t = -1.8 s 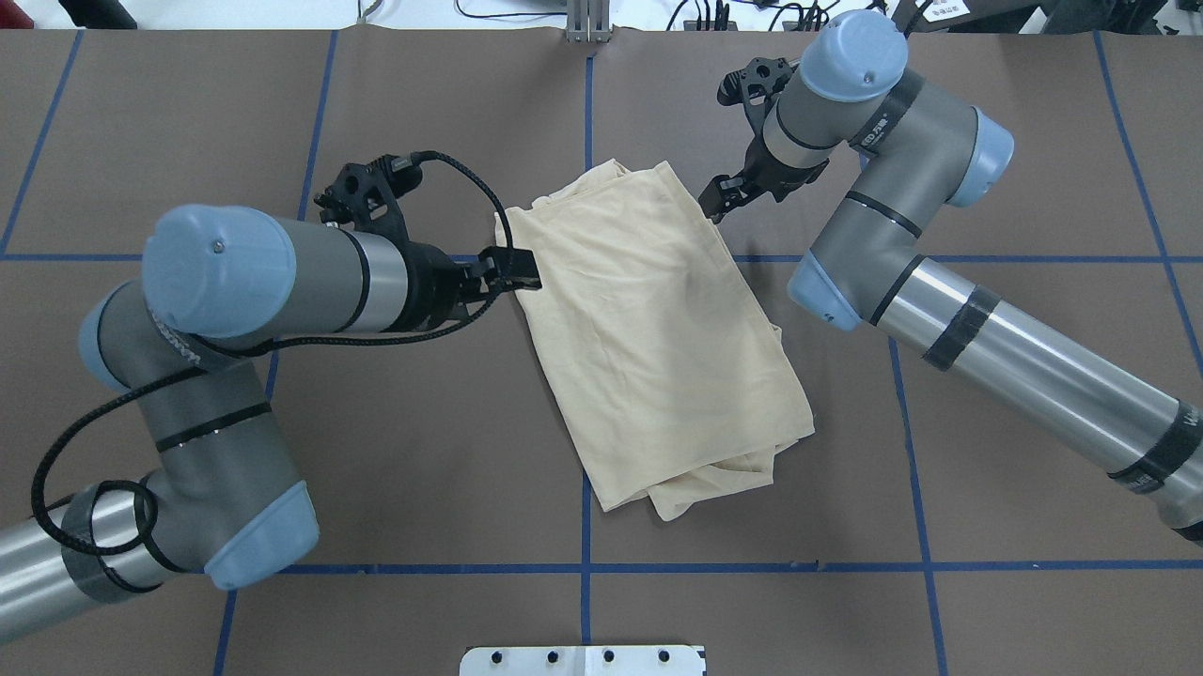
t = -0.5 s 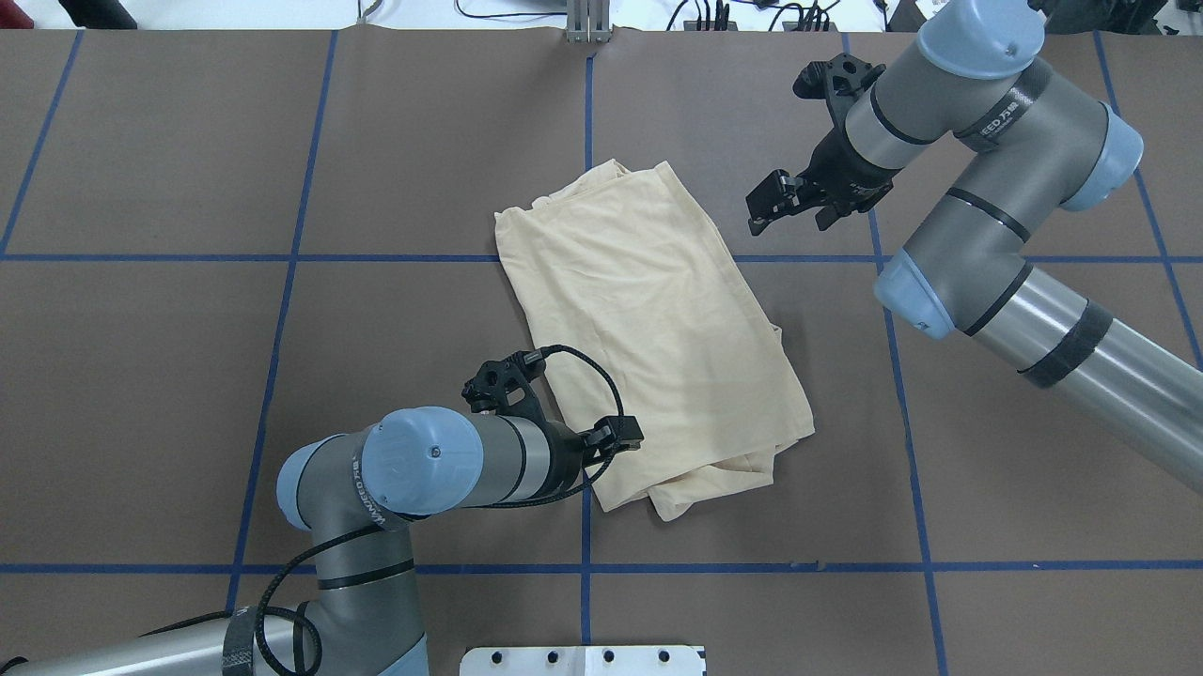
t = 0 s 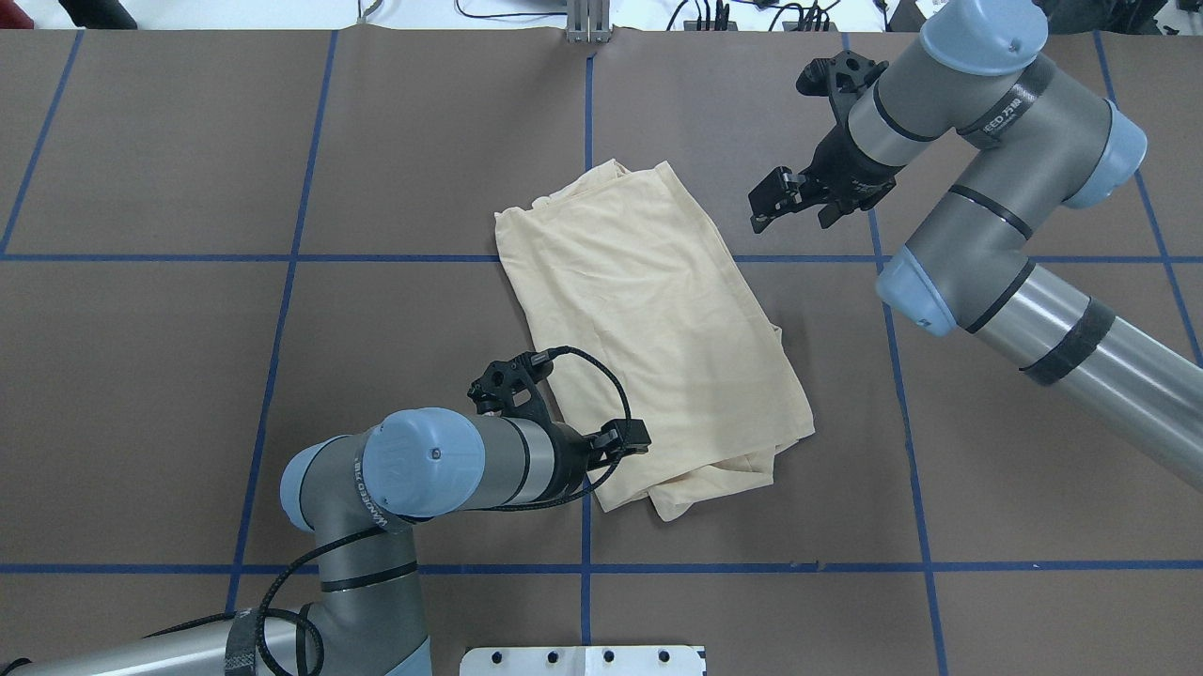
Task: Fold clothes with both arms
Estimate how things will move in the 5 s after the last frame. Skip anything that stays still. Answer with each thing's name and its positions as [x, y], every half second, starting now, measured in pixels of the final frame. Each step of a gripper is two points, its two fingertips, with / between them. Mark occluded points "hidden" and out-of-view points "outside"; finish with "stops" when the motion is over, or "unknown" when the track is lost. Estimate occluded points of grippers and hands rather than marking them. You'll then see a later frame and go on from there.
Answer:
robot's left gripper: [581, 472]/[643, 443] [588, 476]/[650, 453] [592, 489]/[656, 468] [597, 491]/[661, 470] [603, 494]/[667, 473] [610, 500]/[669, 481] [620, 501]/[666, 486] [644, 494]/[644, 493] [641, 496]/[643, 495] [614, 501]/[665, 484] [589, 482]/[640, 462]

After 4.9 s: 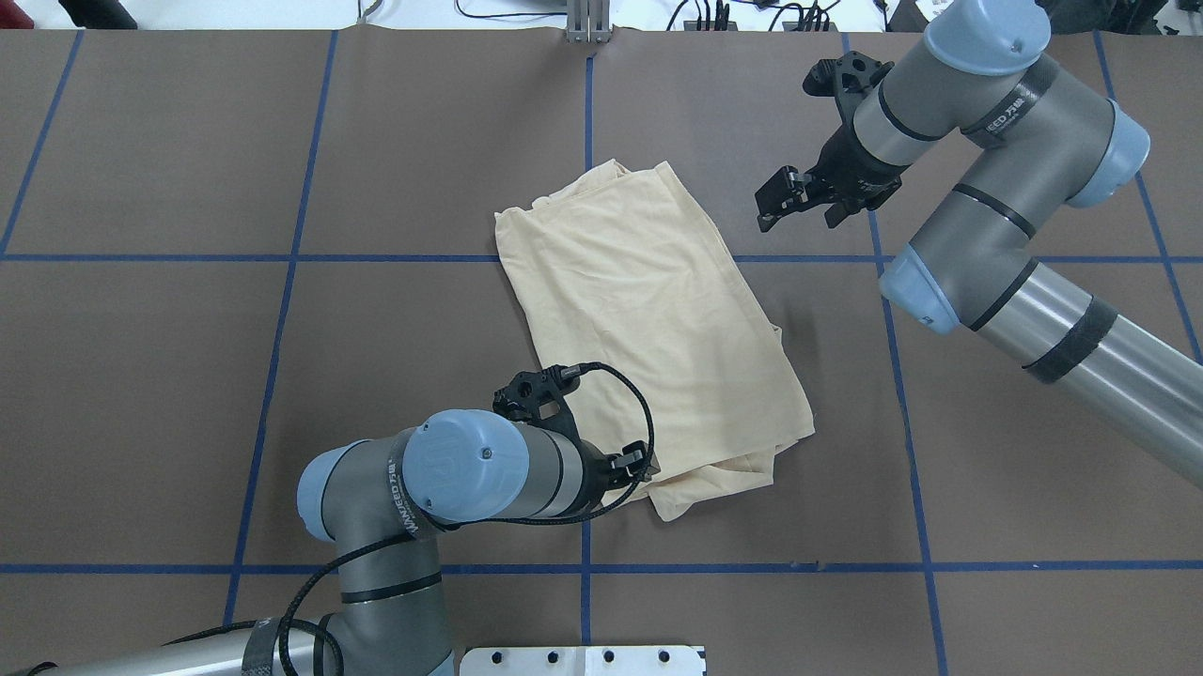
cream garment: [654, 334] [654, 334] [654, 334] [654, 334] [654, 334] [650, 331] [636, 319] [615, 306] stops
robot's left gripper: [596, 490]/[647, 471] [548, 414]/[593, 393] [546, 391]/[587, 372] [551, 389]/[586, 373] [556, 388]/[582, 376] [563, 380]/[564, 380] [538, 339]/[538, 339] [503, 302]/[506, 301] [457, 313]/[506, 297] [467, 378]/[530, 356] [486, 423]/[543, 396]

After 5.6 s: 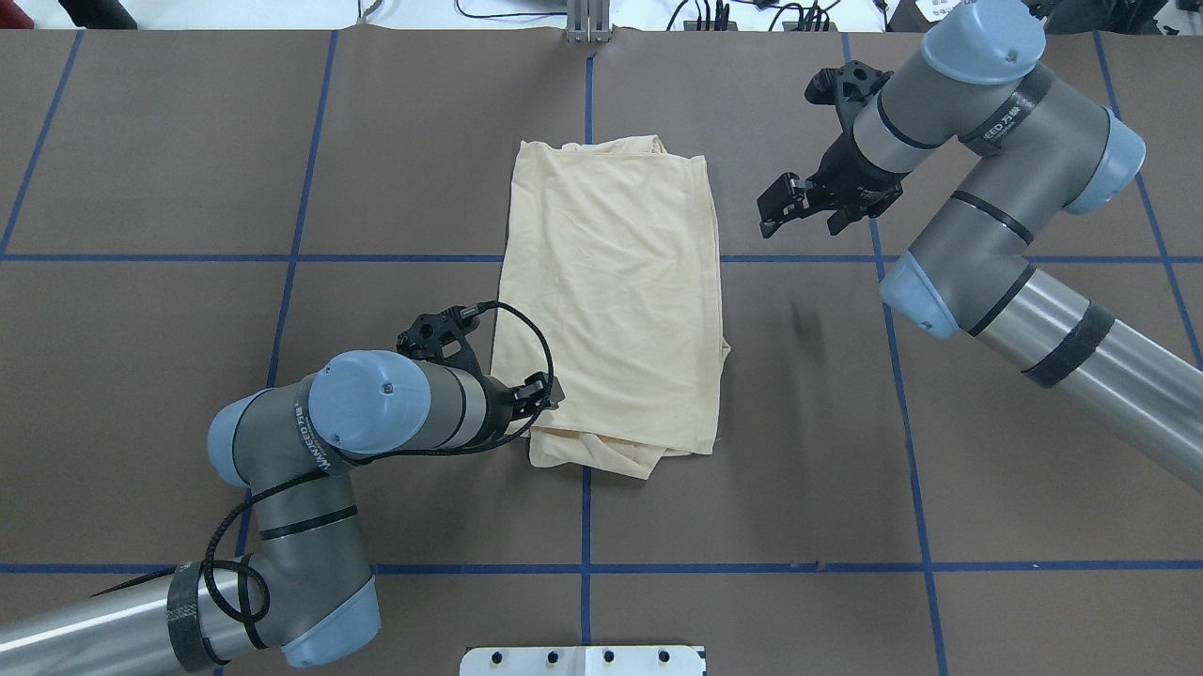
robot's left gripper: [500, 425]/[553, 400] [497, 427]/[546, 404] [495, 429]/[546, 407] [487, 432]/[538, 409] [485, 433]/[535, 411] [486, 433]/[534, 413] [489, 437]/[533, 418] [498, 440]/[529, 427] [523, 432]/[524, 431] stops
robot's right gripper: [765, 232]/[827, 229] [766, 233]/[827, 230] [767, 234]/[828, 231] [768, 235]/[829, 232] [770, 237]/[832, 234] [772, 237]/[833, 234] [772, 237]/[833, 234] [772, 238]/[834, 234] [773, 238]/[834, 234] [772, 241]/[835, 241] [719, 283]/[785, 304]

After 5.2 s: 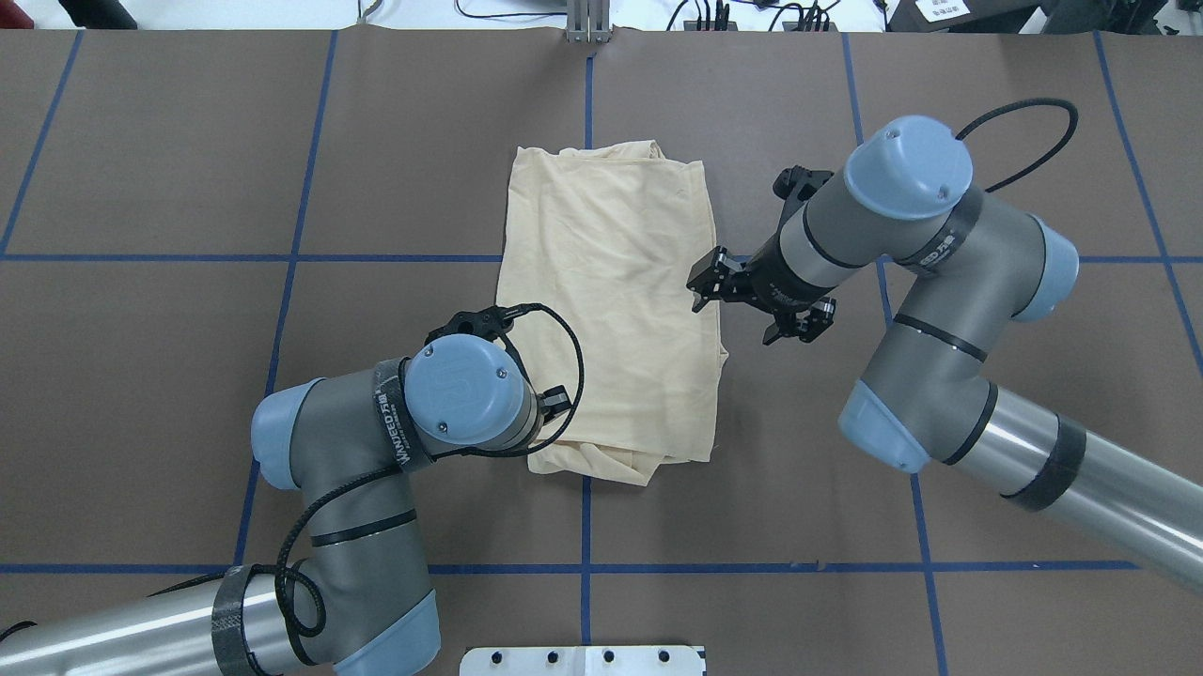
cream garment: [609, 312] [609, 312] [609, 312] [609, 312] [609, 312] [609, 312] [609, 312] [609, 312] [611, 315] [613, 319] [612, 336]
robot's right gripper: [698, 308]/[763, 337] [669, 363]/[726, 408] [652, 421]/[709, 466] [657, 425]/[714, 469] [651, 419]/[709, 461] [645, 418]/[702, 459] [653, 421]/[710, 463] [653, 424]/[706, 463] [661, 435]/[692, 458] [672, 444]/[677, 447] [682, 449]/[687, 452]

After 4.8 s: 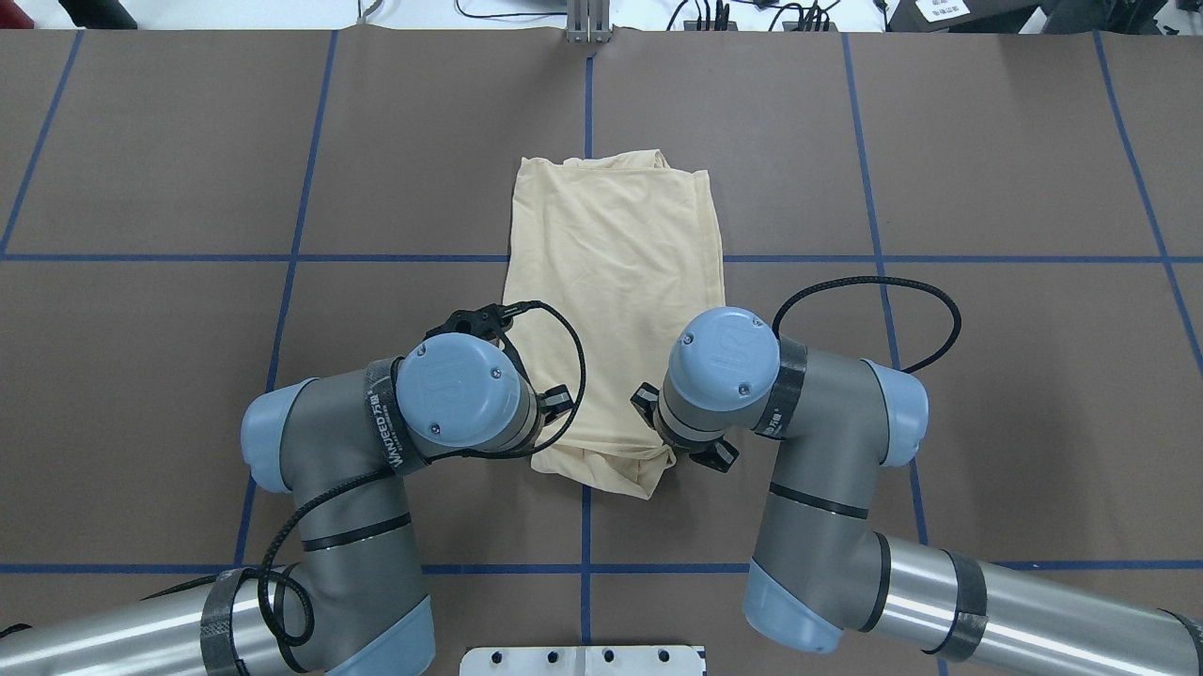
cream garment: [613, 319] [612, 355] [611, 384] [611, 349] [607, 318] [609, 301] [609, 284] stops
robot's left gripper: [527, 427]/[528, 427] [525, 457]/[526, 456] [525, 520]/[526, 520] [513, 448]/[514, 447] [504, 312]/[505, 312] [515, 247]/[516, 246] [529, 192]/[530, 192] [529, 194]/[530, 193] [529, 197]/[530, 196] [529, 198]/[540, 191] [463, 196]/[524, 163]
robot's right gripper: [672, 442]/[677, 446] [696, 467]/[701, 471] [689, 501]/[694, 505] [695, 433]/[700, 437] [682, 361]/[688, 364] [681, 276]/[687, 280] [674, 230]/[680, 233] [669, 219]/[673, 222] [678, 218]/[682, 221] [657, 204]/[674, 216] [630, 160]/[682, 198]

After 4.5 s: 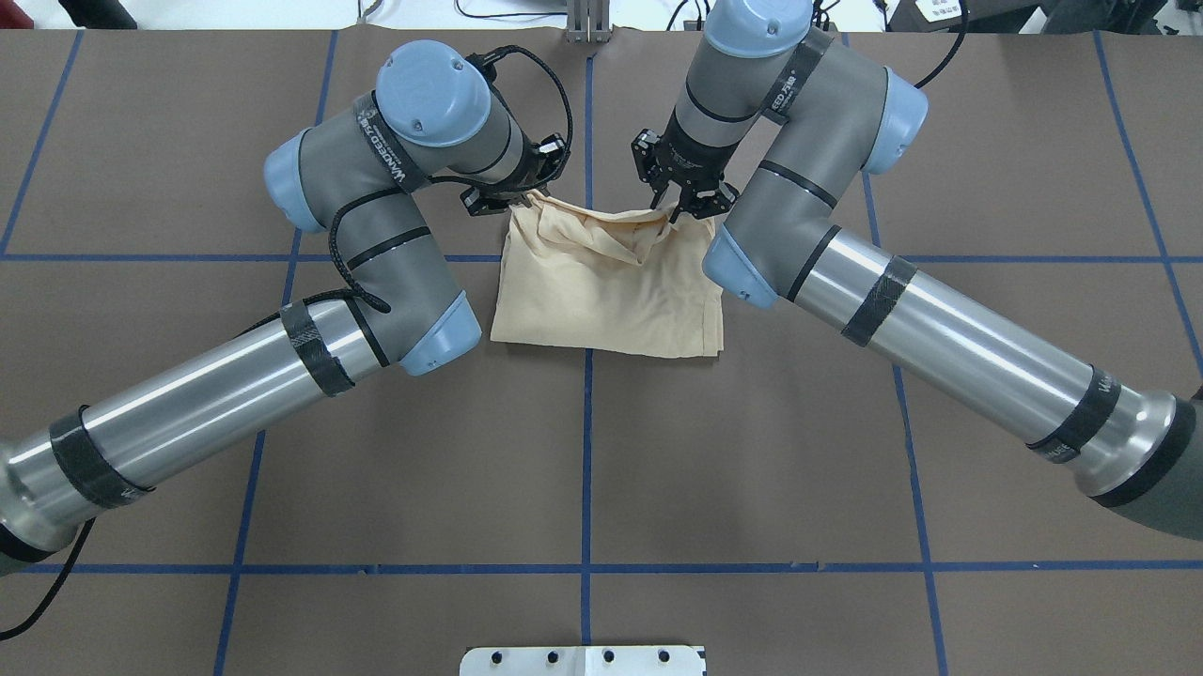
robot's left gripper: [529, 198]/[540, 191] [464, 196]/[525, 163] [372, 192]/[440, 165] [339, 192]/[408, 167] [338, 192]/[408, 167] [339, 191]/[409, 165] [339, 199]/[410, 173] stops
robot's right gripper: [657, 205]/[674, 216] [630, 160]/[683, 198] [567, 220]/[629, 256] [556, 266]/[621, 288] [566, 259]/[629, 273] [575, 208]/[637, 222] [592, 154]/[656, 165] [573, 192]/[640, 202] [566, 244]/[631, 249] [565, 206]/[626, 208] [579, 157]/[641, 156]

